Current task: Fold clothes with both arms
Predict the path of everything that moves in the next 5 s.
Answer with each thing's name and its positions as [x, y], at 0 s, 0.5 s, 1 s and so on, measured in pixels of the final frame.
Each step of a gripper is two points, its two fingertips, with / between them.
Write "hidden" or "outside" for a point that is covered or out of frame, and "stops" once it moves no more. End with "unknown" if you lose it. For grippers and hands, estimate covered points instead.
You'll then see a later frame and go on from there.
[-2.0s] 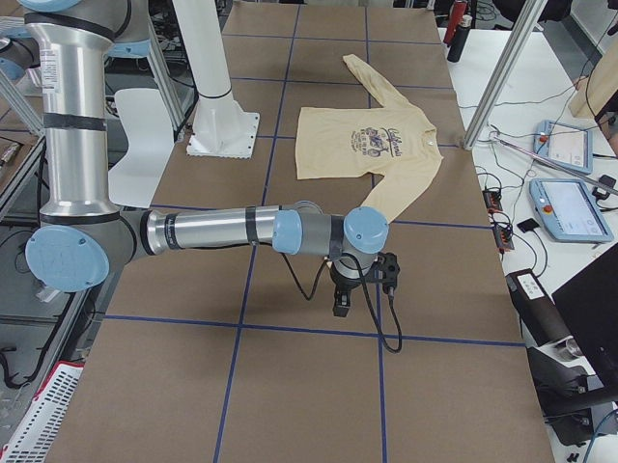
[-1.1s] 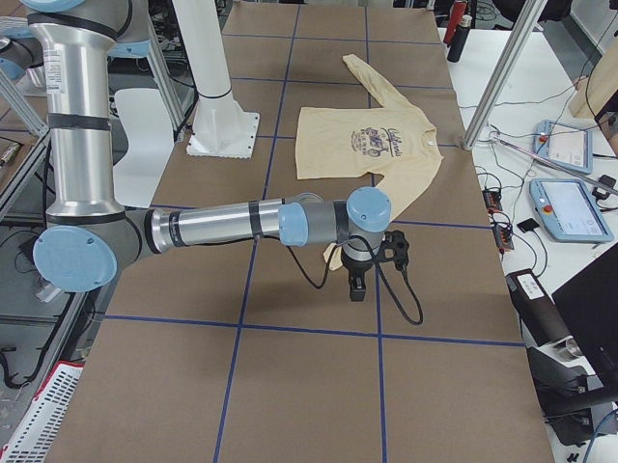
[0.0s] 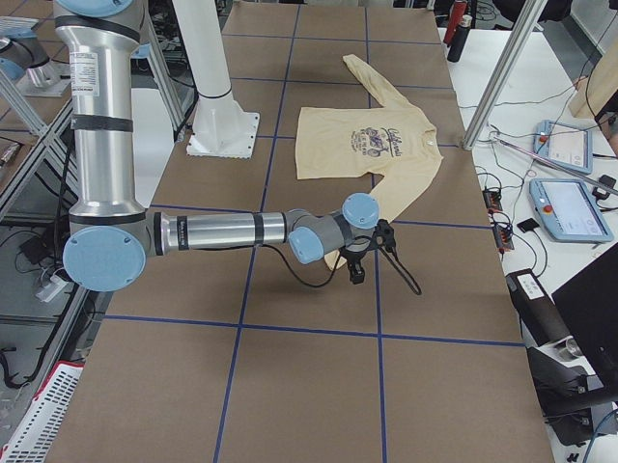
robot's right gripper: [342, 250]/[351, 277] [333, 245]/[339, 270] [330, 250]/[337, 275] [328, 253]/[335, 276] [326, 258]/[331, 277] [328, 259]/[331, 272] [333, 260]/[333, 261] [345, 245]/[345, 246] [373, 196]/[373, 196] [390, 138]/[391, 138] [407, 80]/[407, 80]

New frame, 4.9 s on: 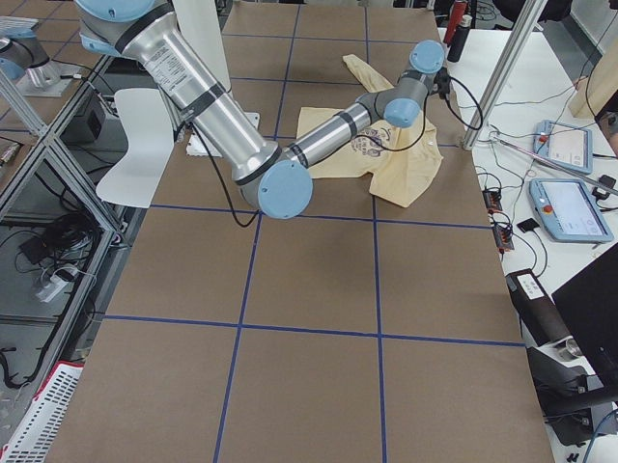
robot's left gripper: outside outside/[359, 1] outside/[360, 2] outside/[364, 2] outside/[365, 2] outside/[367, 2] [368, 8]/[366, 14] [359, 32]/[360, 38] [350, 49]/[353, 56] [346, 51]/[348, 59] [345, 51]/[346, 59]
robot's right gripper: [404, 97]/[404, 97] [404, 59]/[404, 60] [394, 73]/[394, 73] [388, 84]/[389, 84] [391, 73]/[393, 85] [390, 74]/[390, 92] [379, 95]/[379, 112] [366, 132]/[369, 148] [358, 166]/[366, 183] [354, 180]/[361, 201] [353, 181]/[361, 202]

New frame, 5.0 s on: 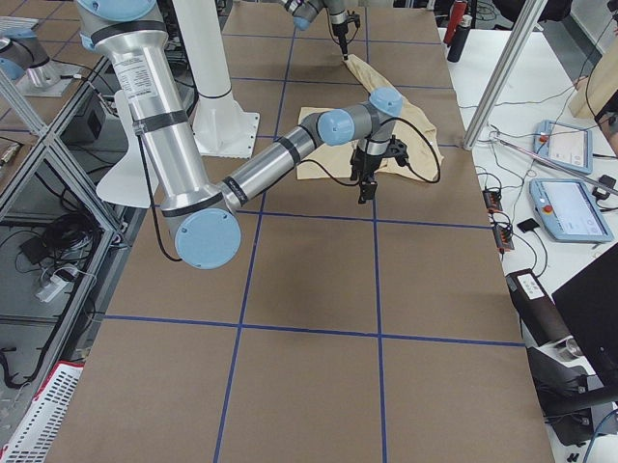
robot's left gripper: [345, 51]/[346, 59] [346, 53]/[347, 59] [346, 54]/[347, 60] [346, 57]/[347, 59] [347, 58]/[347, 58] [355, 54]/[355, 54] [374, 54]/[374, 55] [384, 57]/[384, 57] [385, 94]/[385, 94] [382, 123]/[382, 123] [361, 142]/[361, 142]
robot's right gripper: [353, 181]/[361, 202] [353, 180]/[361, 202] [353, 181]/[361, 202] [353, 181]/[361, 202] [354, 182]/[362, 203] [349, 187]/[356, 209] [341, 197]/[348, 219] [340, 202]/[346, 224] stops

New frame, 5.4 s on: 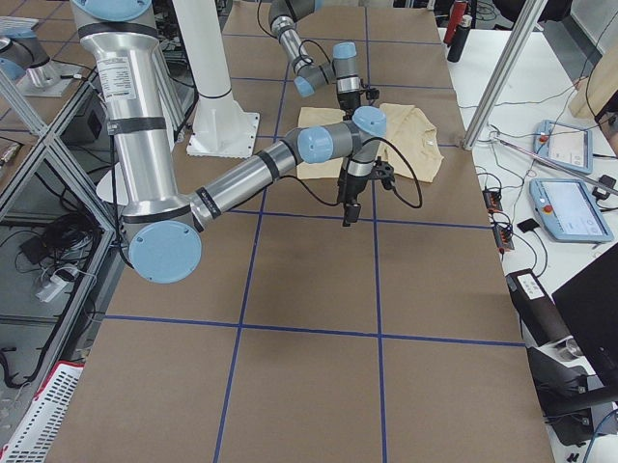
robot's left gripper: [353, 145]/[357, 145] [350, 136]/[356, 137] [343, 110]/[349, 111] [335, 88]/[341, 90] [334, 84]/[340, 86] [334, 84]/[340, 86] [334, 84]/[340, 86] [334, 84]/[340, 86] [334, 84]/[341, 86] [334, 84]/[341, 86] [330, 86]/[336, 89]
robot's right gripper: [340, 203]/[345, 225] [341, 194]/[348, 217] [337, 175]/[341, 197] [318, 163]/[320, 183] [311, 159]/[314, 178] [307, 165]/[309, 182] [303, 168]/[304, 184] [300, 169]/[301, 180] [300, 170]/[300, 178] [300, 171]/[301, 172] [303, 167]/[303, 167]

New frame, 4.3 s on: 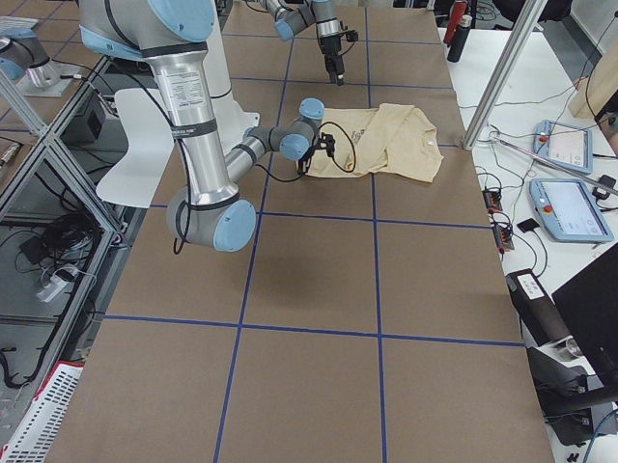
pale yellow long-sleeve shirt: [369, 144] [370, 143] [370, 143] [371, 143] [371, 143] [372, 143] [372, 143] [372, 143] [372, 143] [367, 143] [356, 144]
robot's left gripper: [334, 84]/[341, 86] [334, 84]/[340, 86] [318, 92]/[323, 99] [306, 98]/[310, 108] [305, 101]/[309, 111] [306, 104]/[308, 110] [303, 106]/[305, 112] [303, 107]/[304, 112] [303, 109]/[303, 110] [302, 103]/[302, 103] [290, 100]/[290, 100]
robot's right gripper: [300, 172]/[300, 173] [301, 169]/[301, 169] [305, 164]/[305, 164] [308, 161]/[308, 162] [310, 159]/[310, 159] [311, 159]/[311, 159] [311, 159]/[311, 159] [311, 159]/[311, 159] [311, 159]/[311, 160] [307, 158]/[308, 158] [286, 161]/[286, 162]

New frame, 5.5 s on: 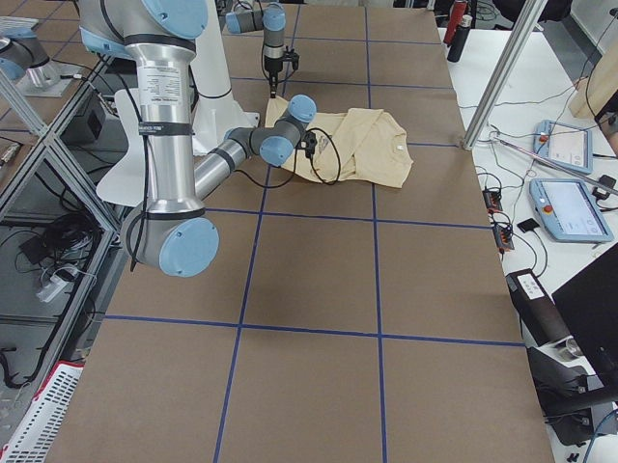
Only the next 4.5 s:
pale yellow long-sleeve shirt: [344, 145] [353, 144] [361, 144] [369, 146] [373, 144] [375, 144] stops
robot's left gripper: [273, 97]/[273, 97] [298, 89]/[298, 89] [341, 78]/[341, 78] [374, 93]/[374, 93] [385, 99]/[385, 99] [396, 91]/[396, 91] [393, 97]/[393, 98] [392, 100]/[392, 100] [392, 100]/[392, 100] [396, 96]/[396, 97]
robot's right gripper: [272, 161]/[272, 161] [309, 156]/[309, 156] [352, 151]/[352, 152] [391, 156]/[391, 156] [402, 165]/[402, 165] [404, 169]/[404, 169] [410, 171]/[410, 171] [417, 174]/[417, 174] [415, 176]/[415, 176] [412, 177]/[412, 177]

